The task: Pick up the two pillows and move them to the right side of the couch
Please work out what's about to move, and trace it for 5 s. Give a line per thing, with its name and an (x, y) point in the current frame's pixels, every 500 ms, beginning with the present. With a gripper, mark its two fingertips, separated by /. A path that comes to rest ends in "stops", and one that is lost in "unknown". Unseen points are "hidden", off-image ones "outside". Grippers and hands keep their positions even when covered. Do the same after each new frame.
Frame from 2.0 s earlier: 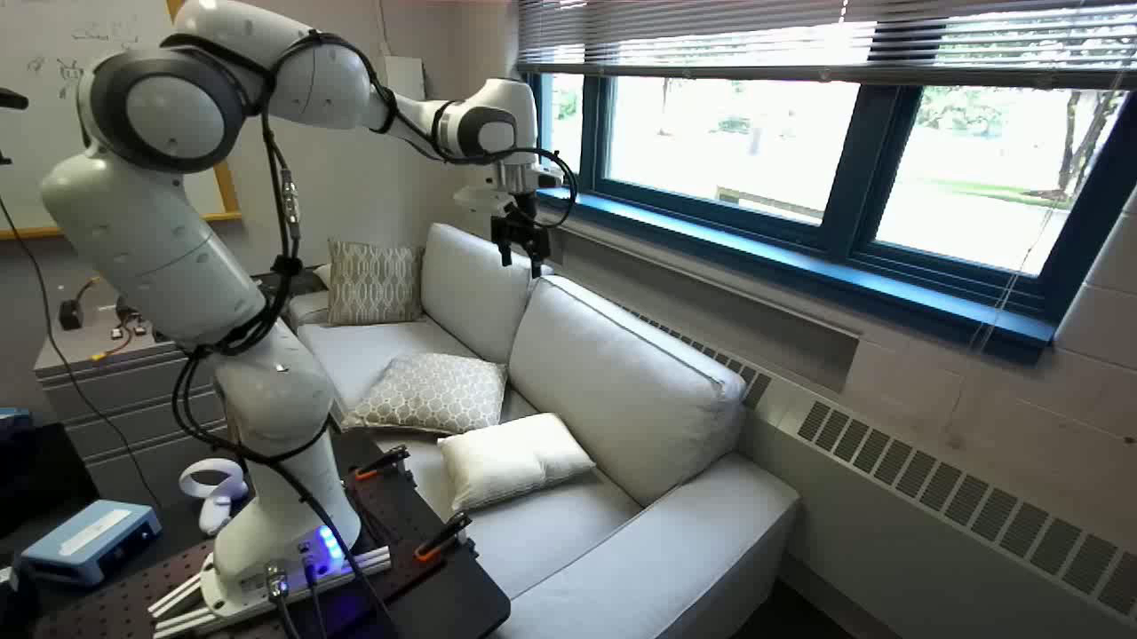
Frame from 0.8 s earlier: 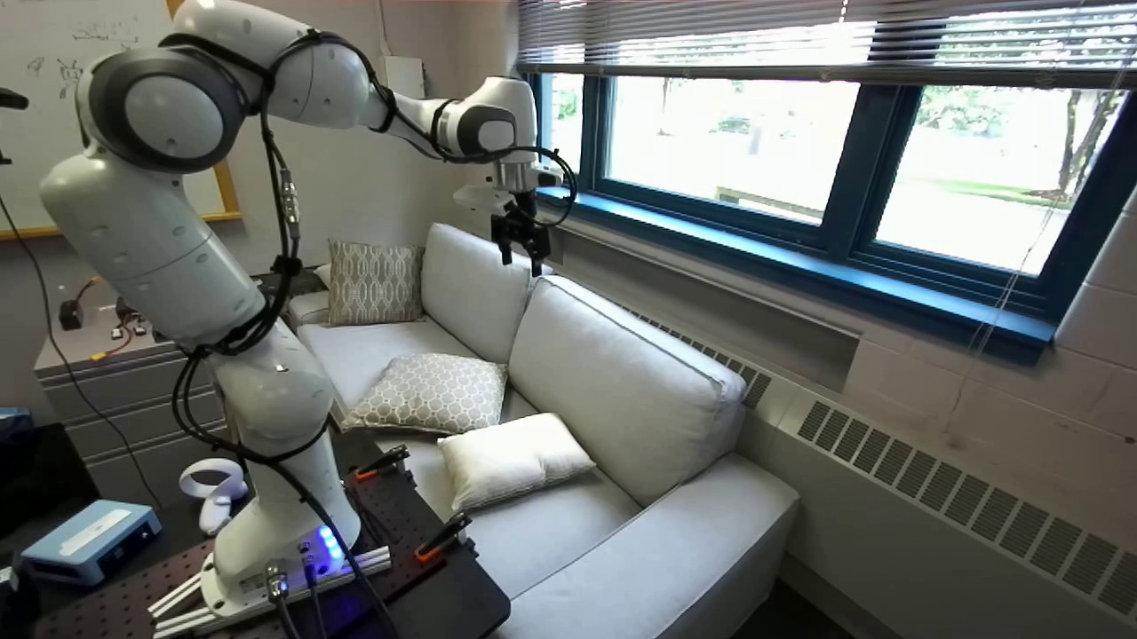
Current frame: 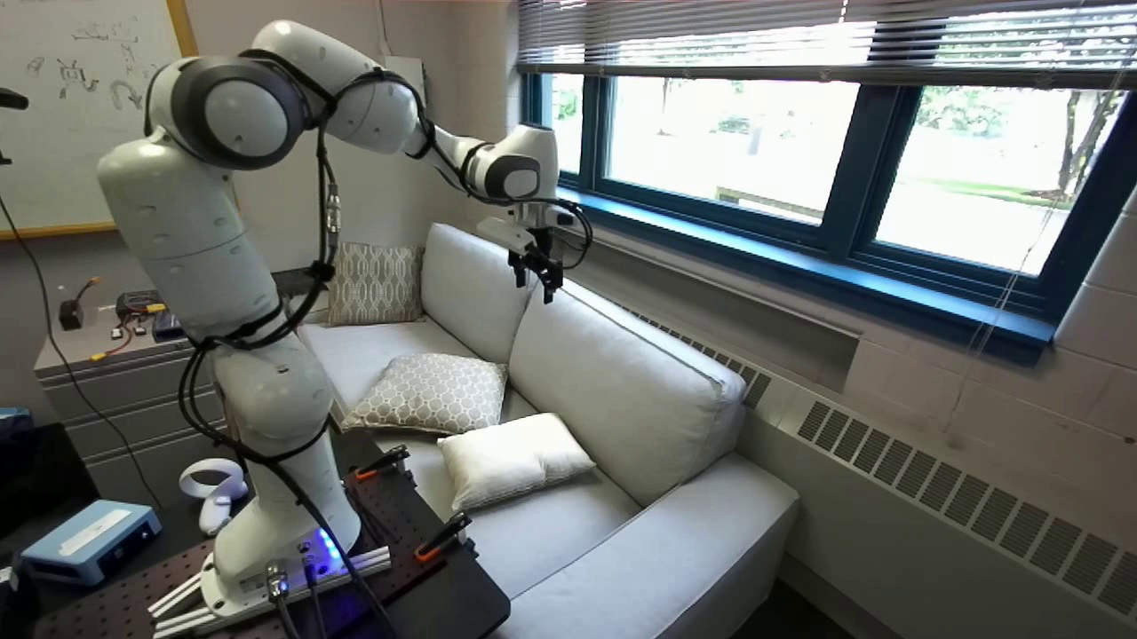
gripper: (548, 301)/(523, 287) (554, 334)/(532, 316) (545, 350)/(526, 329) (529, 361)/(514, 337) (530, 362)/(516, 337) (542, 376)/(528, 353) (551, 407)/(540, 385) (543, 428)/(533, 406) (531, 449)/(524, 426) (526, 464)/(520, 440) (510, 467)/(507, 445)

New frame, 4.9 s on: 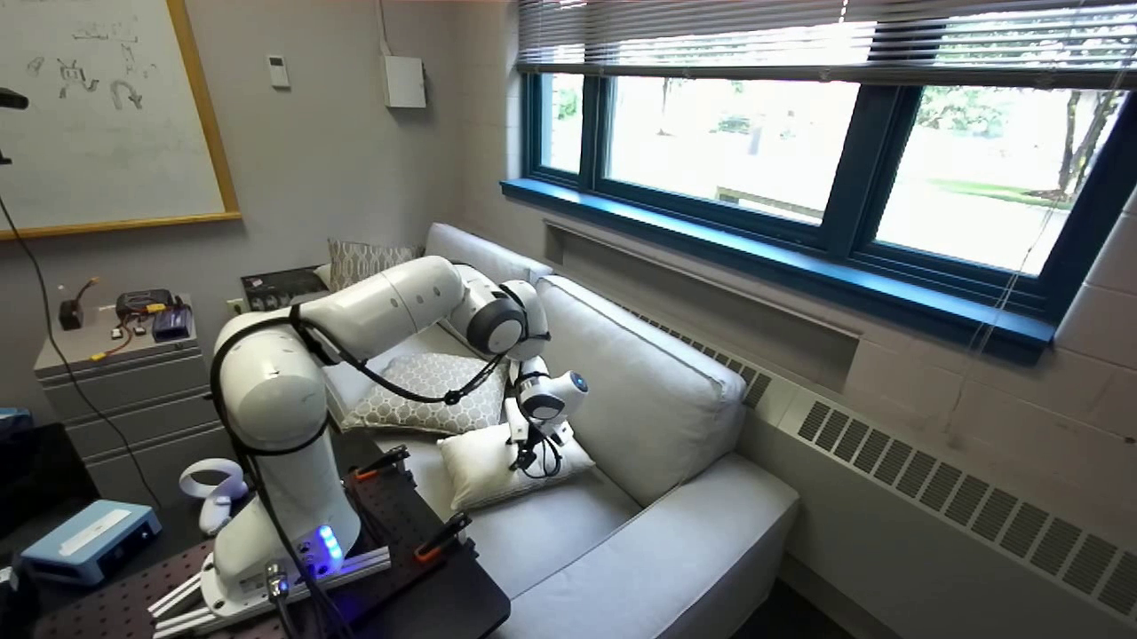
white pillow: (515, 460) (512, 458) (512, 454) (518, 446) (537, 460) (551, 486) (566, 491) (575, 494) (581, 504) (590, 504) (596, 502)
gripper: (513, 469)/(509, 445) (503, 454)/(502, 444) (507, 442)/(507, 442) (517, 425)/(517, 425) (527, 428)/(527, 427) (541, 449)/(541, 449) (563, 454)/(563, 454) (560, 456)/(560, 456) (574, 470)/(574, 470) (588, 469)/(588, 469) (598, 464)/(598, 464)

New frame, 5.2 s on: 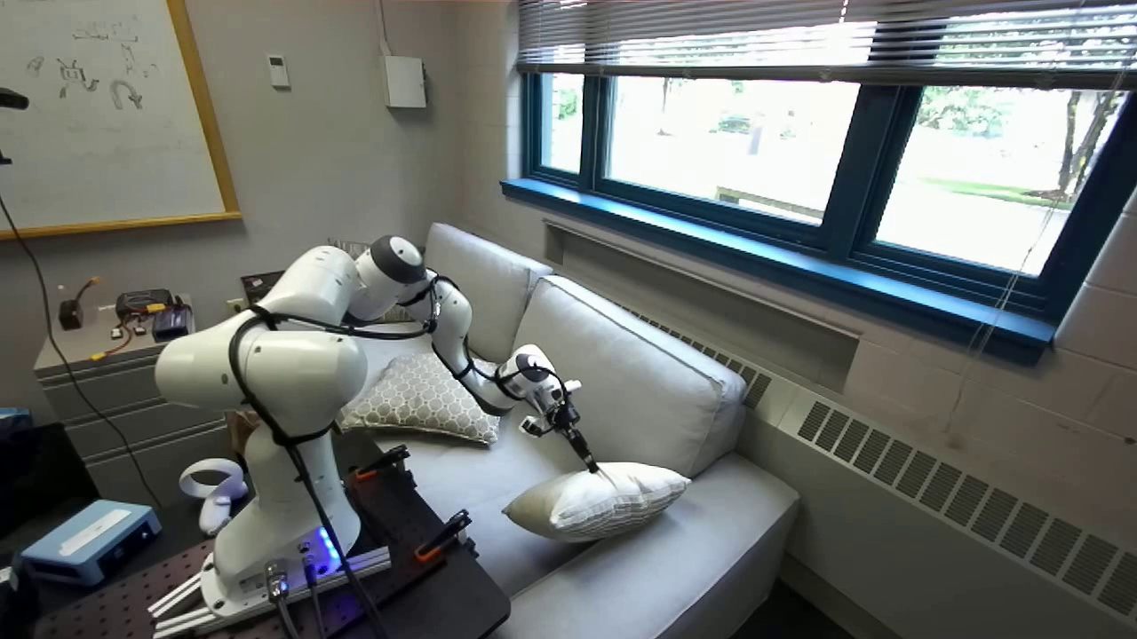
gripper: (597, 466)/(597, 466) (582, 477)/(582, 477) (581, 479)/(581, 479) (578, 458)/(578, 454) (560, 424)/(553, 413) (556, 399)/(543, 383) (527, 376)/(510, 357) (501, 383)/(489, 359) (496, 408)/(494, 382) (486, 406)/(483, 383) (475, 405)/(470, 384)

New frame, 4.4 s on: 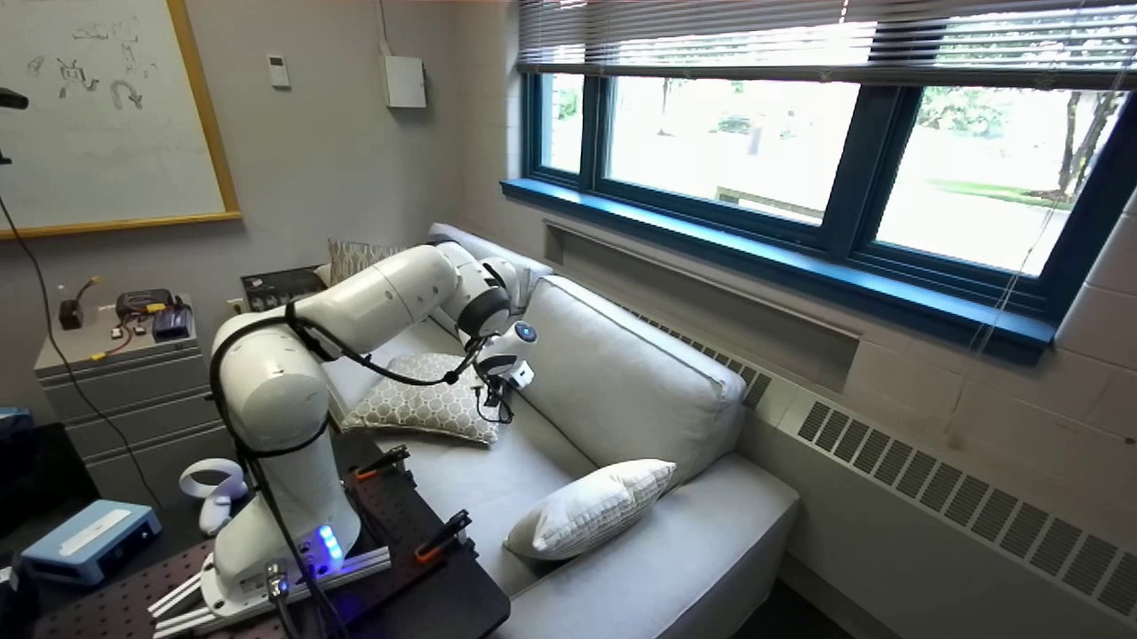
gripper: (487, 405)/(485, 381) (478, 407)/(474, 385) (464, 406)/(456, 385) (460, 419)/(453, 398) (458, 411)/(453, 394) (447, 414)/(446, 409) (452, 421)/(448, 411) (458, 437)/(451, 414) (452, 438)/(447, 414) (451, 429)/(450, 403) (441, 431)/(441, 405)

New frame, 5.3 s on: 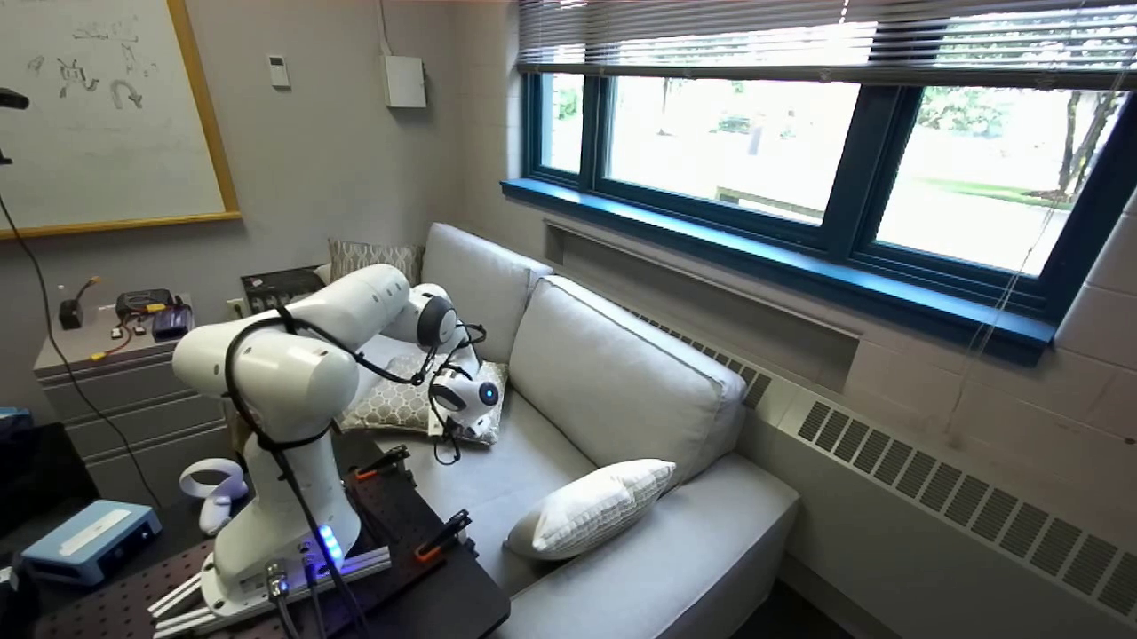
grey honeycomb-patterned pillow: (428, 396) (428, 396) (427, 397) (426, 398) (425, 395) (424, 395) (422, 395) (422, 397) (430, 415) (446, 453) (446, 453)
gripper: (442, 437)/(442, 412) (446, 426)/(446, 414) (448, 420)/(448, 417) (445, 422)/(445, 420) (444, 419)/(443, 417) (433, 408)/(432, 406) (419, 400)/(418, 399) (436, 393)/(435, 391) (453, 401)/(452, 399) (464, 419)/(464, 417) (464, 418)/(462, 412)

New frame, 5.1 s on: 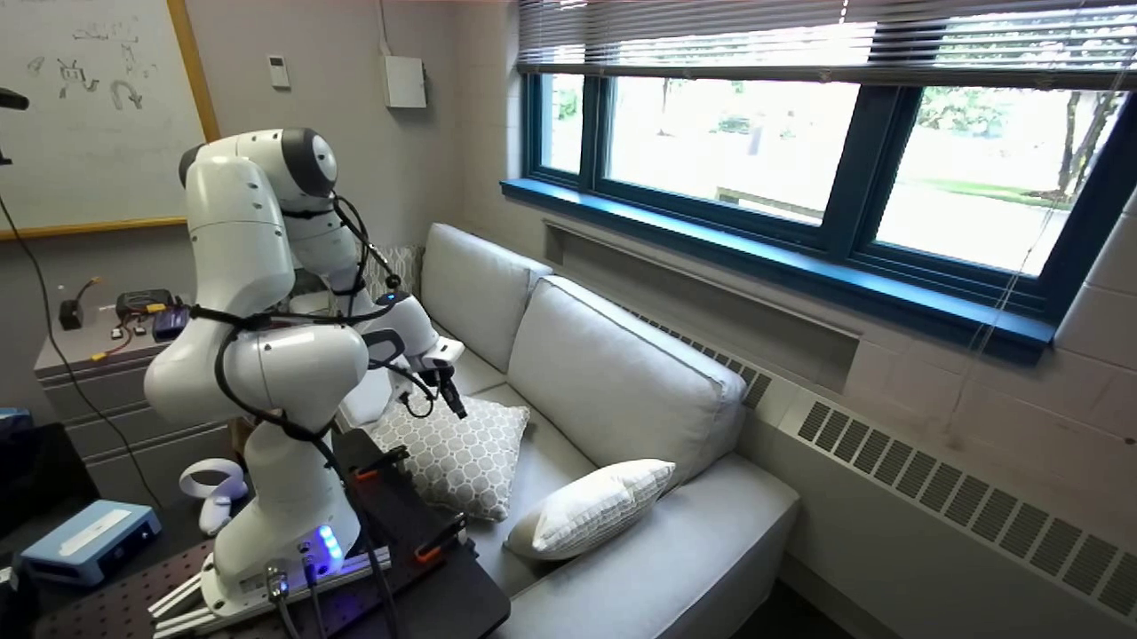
gripper: (463, 414)/(461, 407) (456, 389)/(441, 374) (480, 417)/(464, 400) (495, 452)/(479, 432) (486, 456)/(476, 437) (478, 440)/(475, 434) (468, 422)/(467, 421) (456, 414)/(455, 413) (455, 418)/(454, 418) (477, 458)/(468, 447) (507, 478)/(490, 461)

